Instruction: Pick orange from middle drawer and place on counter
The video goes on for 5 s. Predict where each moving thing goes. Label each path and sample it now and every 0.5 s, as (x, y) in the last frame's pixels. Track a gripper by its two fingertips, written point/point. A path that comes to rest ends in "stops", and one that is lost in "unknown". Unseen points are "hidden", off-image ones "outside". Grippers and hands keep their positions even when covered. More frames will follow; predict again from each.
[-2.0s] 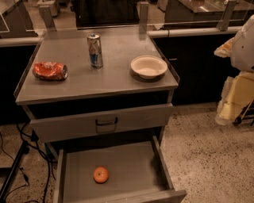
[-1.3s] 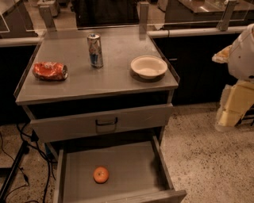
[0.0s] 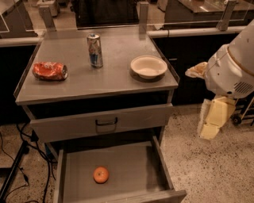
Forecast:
robot gripper with yellow fingers: (205, 136)/(186, 73) (186, 141)/(173, 83) (169, 142)/(159, 90) (166, 146)/(156, 93) (153, 156)/(146, 101) (146, 160)/(138, 107) (144, 163)/(137, 110) (135, 174)/(129, 121) (128, 181)/(122, 128) (123, 186)/(116, 134) (118, 188)/(111, 137)

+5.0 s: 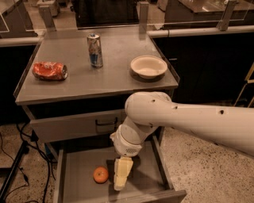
robot gripper with yellow fingers: (118, 188)/(111, 137) (108, 195)/(101, 145) (105, 197)/(100, 148) (104, 197)/(101, 150) (102, 196)/(102, 152) (101, 195)/(103, 154) (101, 193)/(104, 155) (94, 196)/(99, 157) (93, 197)/(98, 159) (94, 197)/(100, 160) (98, 193)/(105, 160)

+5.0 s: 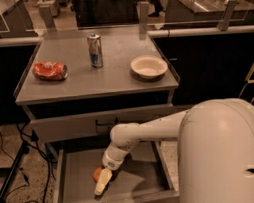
orange: (101, 175) (101, 175) (101, 175) (101, 175) (101, 175) (101, 175) (101, 175) (100, 176) (98, 180) stops
robot gripper with yellow fingers: (98, 193)/(105, 160) (96, 193)/(104, 160) (94, 192)/(102, 159) (94, 191)/(102, 159) (94, 190)/(102, 160) (93, 192)/(102, 162) (92, 194)/(102, 165) (93, 191)/(101, 169) (94, 188)/(99, 174) (94, 186)/(98, 177) (96, 185)/(100, 176)

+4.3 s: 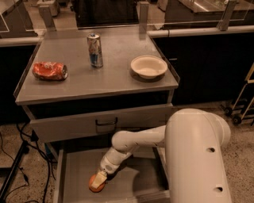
orange: (97, 183) (98, 182) (100, 182) (101, 180) (104, 177) (106, 175) (107, 171) (108, 167) (105, 158) (104, 148) (105, 142)
robot gripper with yellow fingers: (94, 186)/(98, 177) (95, 186)/(99, 176) (96, 185)/(101, 176) (98, 184)/(102, 174) (101, 181)/(105, 172) (102, 179)/(106, 169) (104, 175)/(107, 166) (104, 171)/(107, 161) (102, 163)/(105, 152) (100, 153)/(104, 143) (101, 147)/(105, 137)

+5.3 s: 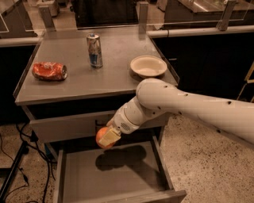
orange: (106, 138) (106, 133) (106, 127) (106, 121) (107, 116) (108, 112) (111, 102) (113, 94) (112, 90) (111, 84) (110, 78)
robot gripper with yellow fingers: (102, 143)/(106, 132) (102, 139)/(106, 128) (102, 133)/(106, 122) (101, 127)/(105, 116) (102, 123)/(106, 110) (104, 119)/(107, 106) (106, 109)/(110, 96) (108, 100)/(112, 88) (107, 96)/(111, 84) (106, 90)/(110, 78) (105, 83)/(109, 72)

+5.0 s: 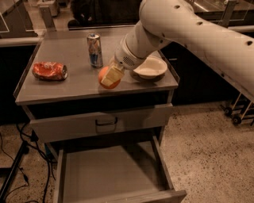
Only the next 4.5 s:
orange: (110, 78) (105, 77) (102, 76) (101, 75) stops
robot gripper with yellow fingers: (105, 83)/(109, 72) (101, 81)/(105, 71) (99, 80)/(102, 70) (98, 80)/(101, 69) (97, 78)/(100, 68) (97, 77)/(100, 68) (97, 77)/(100, 68) (97, 77)/(100, 69) (97, 77)/(100, 69) (98, 79)/(100, 66)

